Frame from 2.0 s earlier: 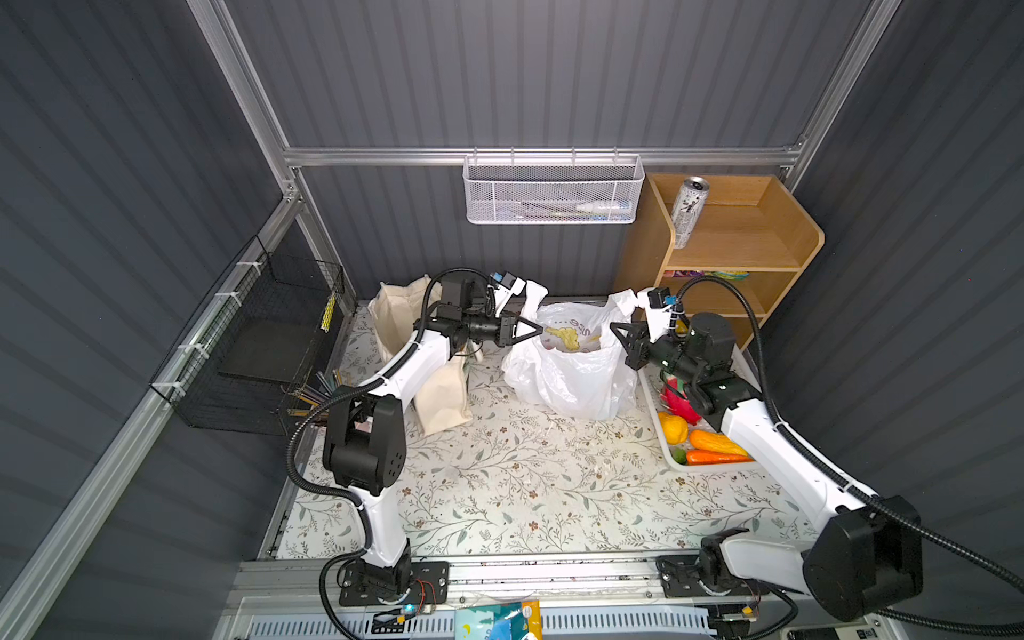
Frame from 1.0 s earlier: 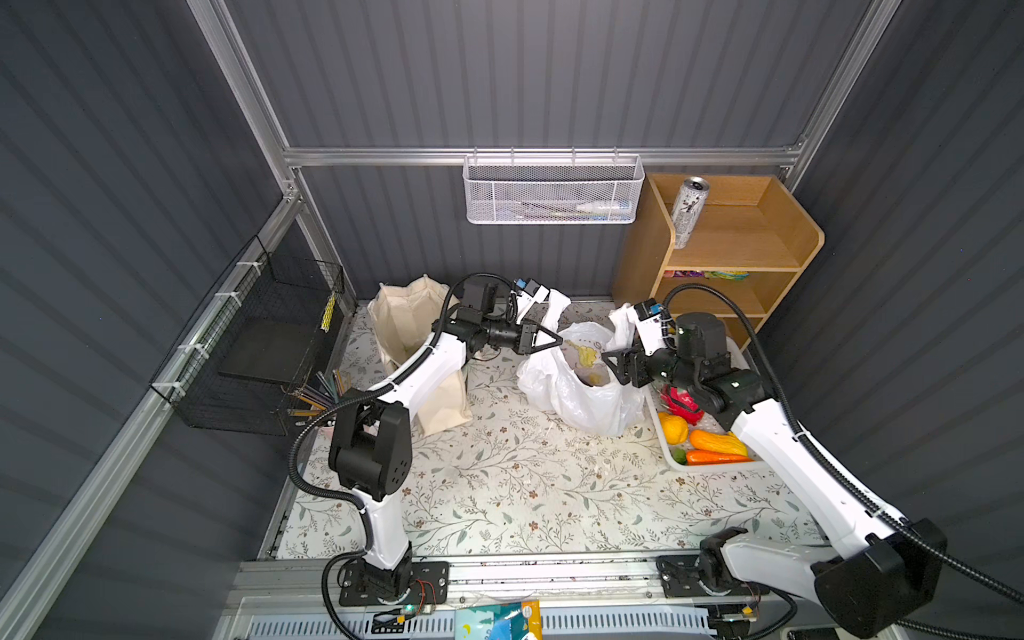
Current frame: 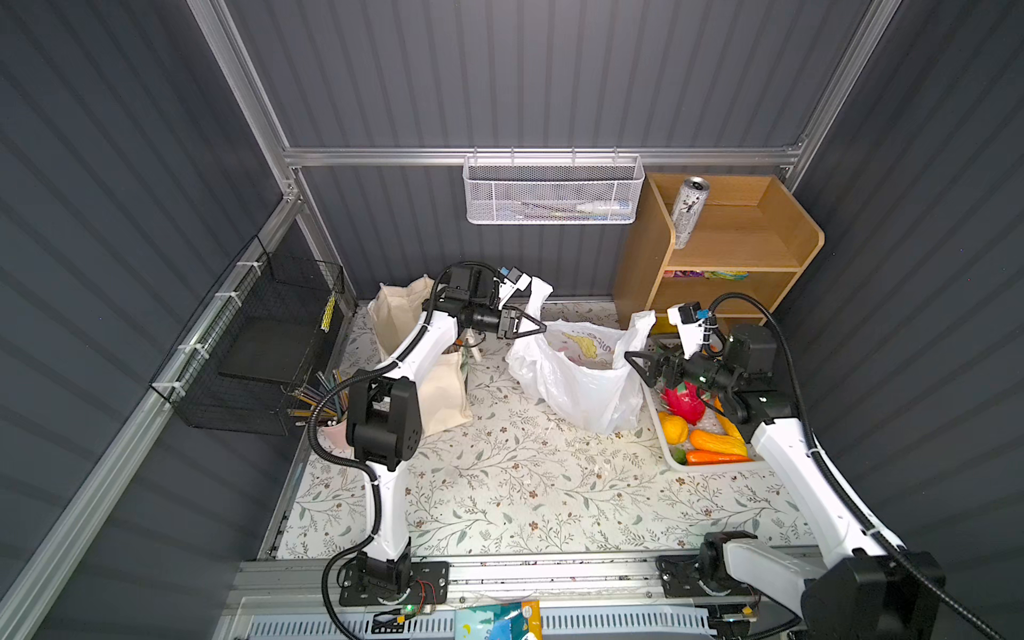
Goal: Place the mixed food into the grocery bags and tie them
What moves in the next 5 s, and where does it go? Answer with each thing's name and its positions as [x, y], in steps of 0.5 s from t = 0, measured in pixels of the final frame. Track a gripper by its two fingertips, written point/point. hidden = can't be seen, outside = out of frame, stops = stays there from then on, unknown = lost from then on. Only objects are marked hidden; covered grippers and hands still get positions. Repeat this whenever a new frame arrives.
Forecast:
white plastic grocery bag: [578, 371] [578, 371] [576, 370] [579, 380] [580, 384] [577, 385] [576, 387] stops
robot's left gripper: [545, 328]/[545, 328] [545, 332]/[545, 332] [545, 331]/[545, 331] [559, 331]/[559, 331] [564, 347]/[565, 347] [552, 352]/[554, 356] [548, 353]/[549, 357] [546, 356]/[548, 361] [541, 352]/[543, 357] [544, 342]/[546, 347] [546, 341]/[548, 343]
robot's right gripper: [626, 354]/[652, 337] [617, 338]/[634, 326] [617, 326]/[618, 326] [585, 333]/[585, 332] [581, 346]/[581, 346] [579, 346]/[579, 345] [575, 349]/[575, 349] [559, 356]/[559, 356] [561, 366]/[562, 366] stops

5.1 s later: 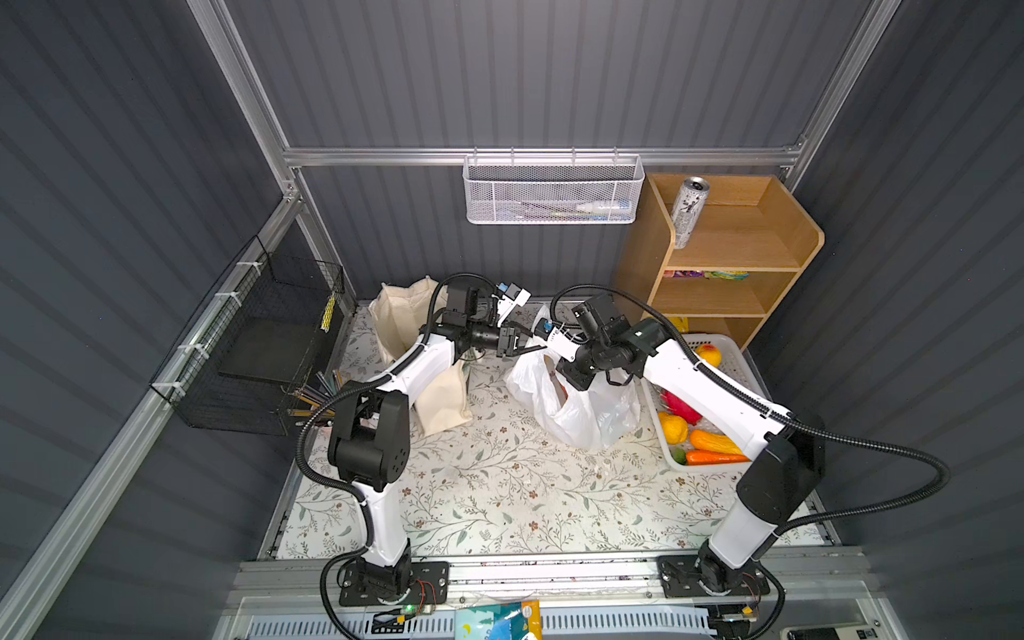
robot's left gripper: [547, 343]/[547, 344] [547, 342]/[547, 342] [561, 348]/[561, 348] [558, 354]/[560, 357] [552, 354]/[554, 356] [557, 341]/[564, 352] [565, 341]/[572, 354] [573, 347]/[573, 348] [557, 347]/[562, 351] [563, 347]/[571, 357] [568, 343]/[577, 356]
robot's right gripper: [556, 366]/[557, 366] [584, 348]/[601, 333] [539, 328]/[555, 319] [555, 314]/[555, 314] [570, 318]/[570, 318] [571, 316]/[571, 316] [572, 315]/[572, 315] [573, 314]/[573, 314] [576, 315]/[577, 315] [569, 322]/[569, 322] [569, 322]/[570, 322]

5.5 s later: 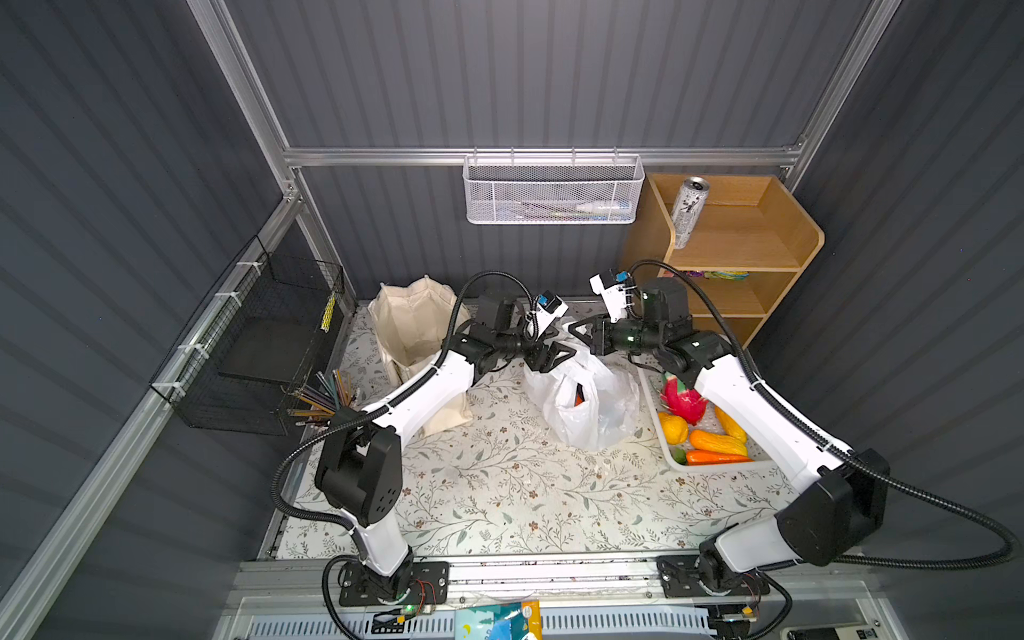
robot's left gripper: [559, 333]/[574, 352] [562, 326]/[578, 349] [549, 322]/[573, 353] [546, 317]/[571, 350] [538, 302]/[560, 331] [520, 297]/[545, 322] [540, 297]/[555, 330] [556, 331]/[570, 364] [555, 320]/[573, 354] [556, 330]/[571, 364] [556, 337]/[569, 371]

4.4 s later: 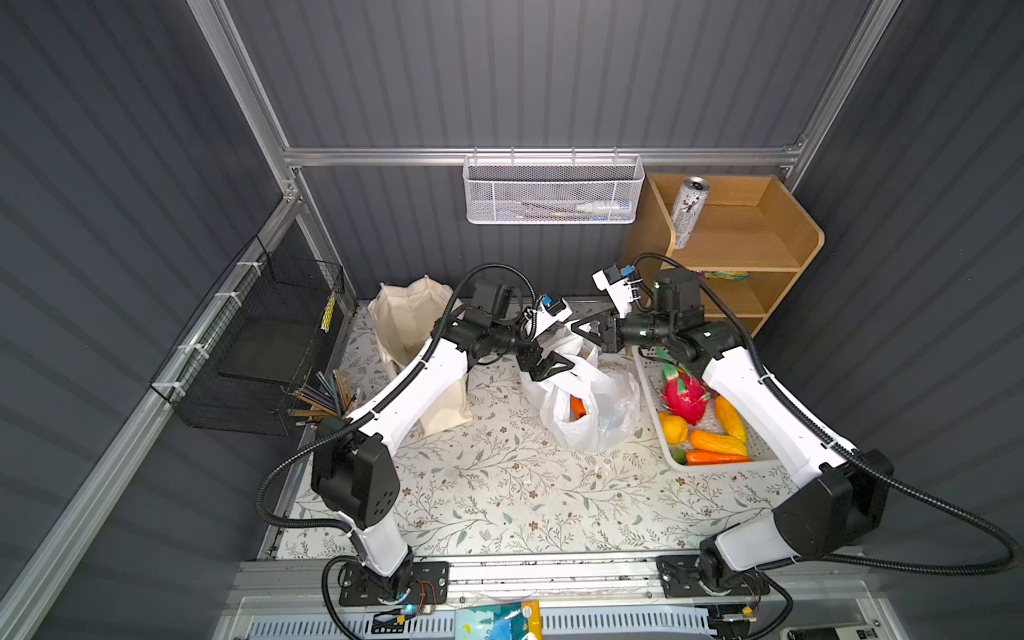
robot's left gripper: [556, 331]/[572, 365] [557, 334]/[569, 368] [558, 338]/[570, 371] [567, 330]/[578, 360] [570, 344]/[576, 365] [578, 351]/[579, 357] [574, 353]/[574, 354] [570, 343]/[570, 343] [585, 354]/[585, 354] [549, 339]/[578, 357] [551, 346]/[574, 380]
robot's right gripper: [572, 327]/[572, 327] [572, 327]/[572, 327] [573, 328]/[573, 328] [572, 329]/[572, 329] [572, 330]/[572, 330] [572, 332]/[573, 332] [573, 334]/[573, 334] [571, 330]/[571, 330] [589, 351]/[589, 351] stops

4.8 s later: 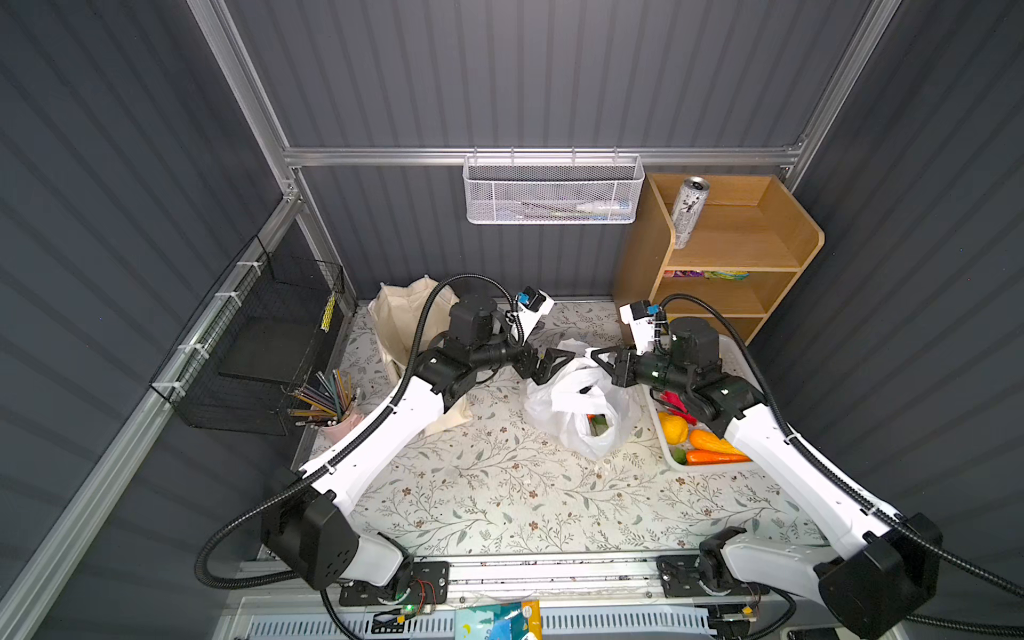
robot's left gripper: [545, 327]/[573, 356] [554, 368]/[576, 408] [548, 353]/[573, 391] [553, 343]/[579, 380] [562, 344]/[585, 383] [571, 343]/[592, 380] [589, 355]/[591, 360] [588, 356]/[589, 356] [562, 348]/[563, 348] stops
robot's right gripper: [592, 352]/[592, 352] [593, 348]/[593, 348] [593, 349]/[593, 349] [594, 347]/[594, 347] [594, 348]/[594, 348] [594, 349]/[595, 349] [597, 349]/[597, 349] [601, 350]/[601, 350] [594, 390]/[603, 390] [591, 334]/[608, 339] [579, 327]/[582, 328]

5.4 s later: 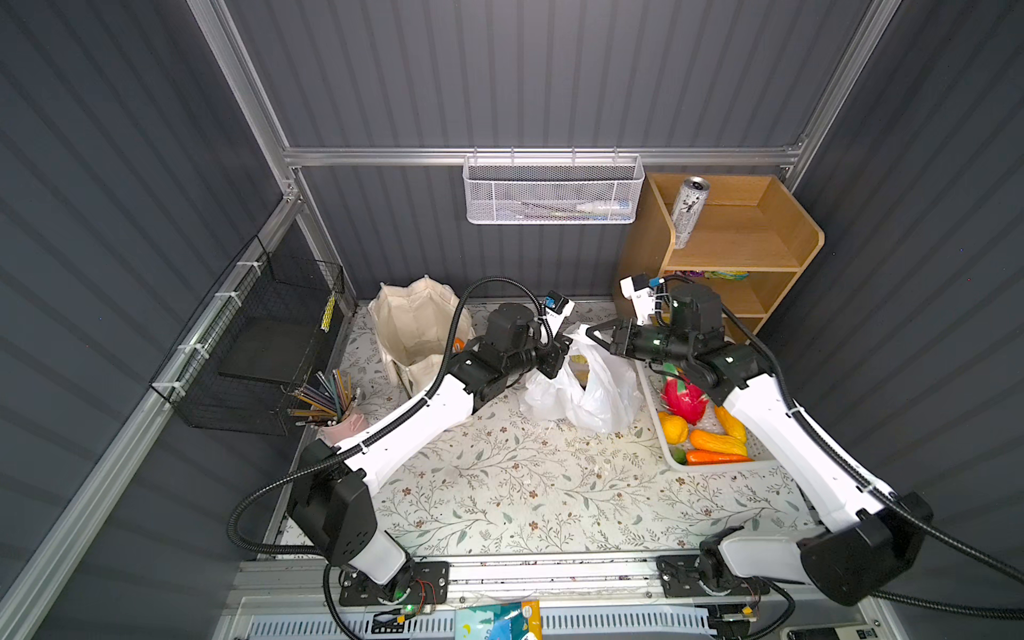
white plastic grocery bag: [581, 384] [578, 397] [577, 401] stops
robot's left gripper: [568, 339]/[569, 339] [569, 355]/[569, 356] [559, 359]/[569, 367] [557, 360]/[571, 376] [557, 363]/[573, 381] [557, 373]/[570, 387] [566, 380]/[574, 389] [567, 382]/[567, 382] [572, 376]/[573, 376] [572, 368]/[572, 369] [581, 377]/[582, 378]
robot's right gripper: [587, 331]/[587, 331] [575, 366]/[575, 366] [571, 374]/[571, 374] [572, 381]/[572, 381] [573, 385]/[573, 385] [574, 390]/[574, 390] [574, 393]/[574, 394] [578, 392]/[590, 398] [576, 367]/[585, 382] [566, 361]/[576, 378] [564, 350]/[571, 364]

